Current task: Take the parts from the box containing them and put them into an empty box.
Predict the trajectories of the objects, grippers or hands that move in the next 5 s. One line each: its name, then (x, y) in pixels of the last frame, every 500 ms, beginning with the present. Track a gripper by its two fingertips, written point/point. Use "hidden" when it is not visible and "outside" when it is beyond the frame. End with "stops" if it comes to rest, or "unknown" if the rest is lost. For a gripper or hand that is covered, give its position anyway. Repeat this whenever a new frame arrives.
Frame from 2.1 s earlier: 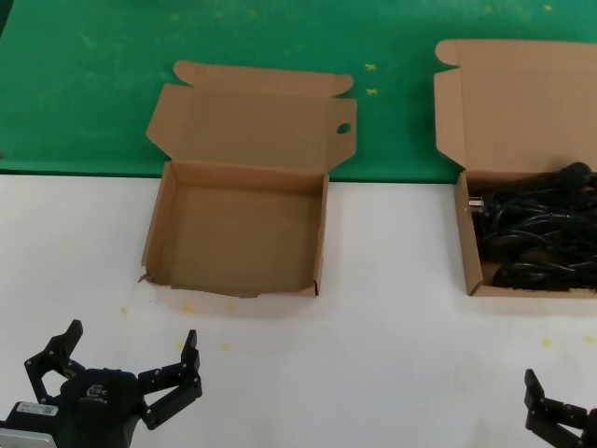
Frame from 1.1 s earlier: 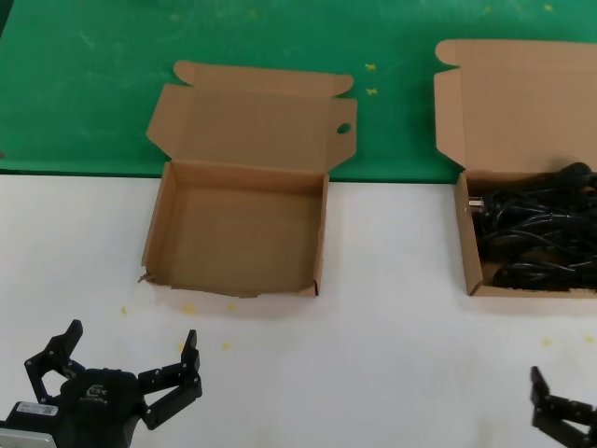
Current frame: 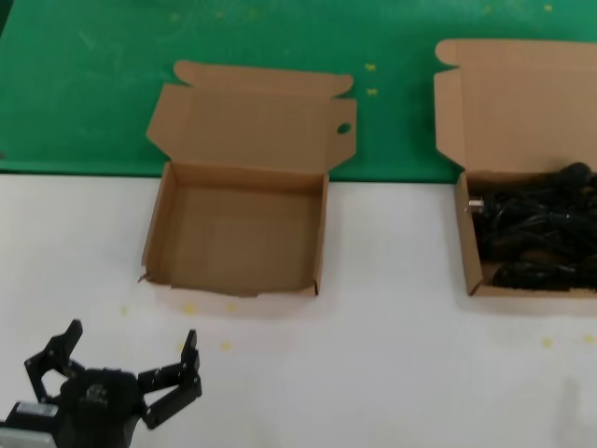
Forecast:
bundled black power cord: (541, 217) (541, 217) (541, 217) (541, 231) (540, 245) (541, 257) (545, 259) (545, 249) (543, 238) (528, 202) (467, 180)
robot's right gripper: outside outside outside (586, 213)/outside (551, 278)/(587, 190) (580, 328)/outside (595, 316)/outside (590, 297)/outside (587, 288)/(595, 275) (587, 250)/(593, 240) (502, 205)/(508, 194)

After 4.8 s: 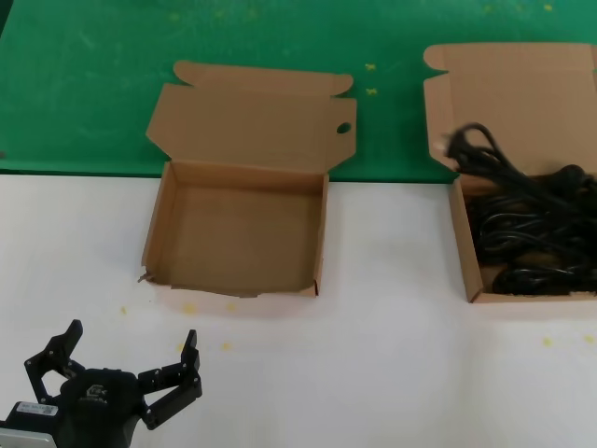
bundled black power cord: (519, 180) (390, 179) (263, 177) (219, 174) (240, 190) (241, 205) (243, 228) stops
robot's right gripper: (564, 216)/(571, 206) (411, 198)/(416, 187) (311, 198)/(314, 188) (274, 196)/(276, 186) (274, 187)/(277, 176) (270, 221)/(288, 182) (275, 215)/(321, 163) (332, 229)/(387, 163) (366, 237)/(425, 164) (347, 256)/(410, 188) (348, 274)/(421, 214)

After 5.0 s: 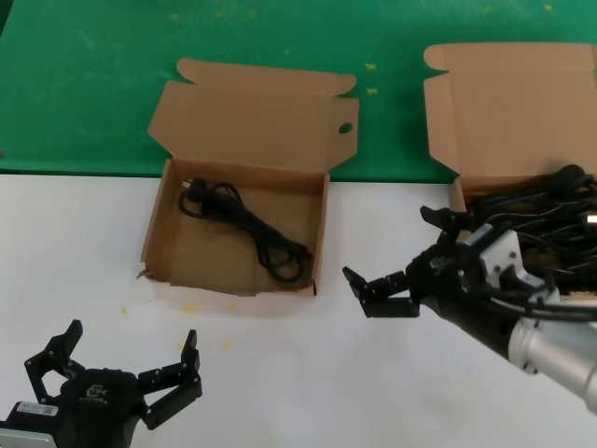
robot's right gripper: (348, 274)/(421, 214) (379, 291)/(462, 244) (436, 318)/(529, 288) (508, 361)/outside (516, 367)/outside stops

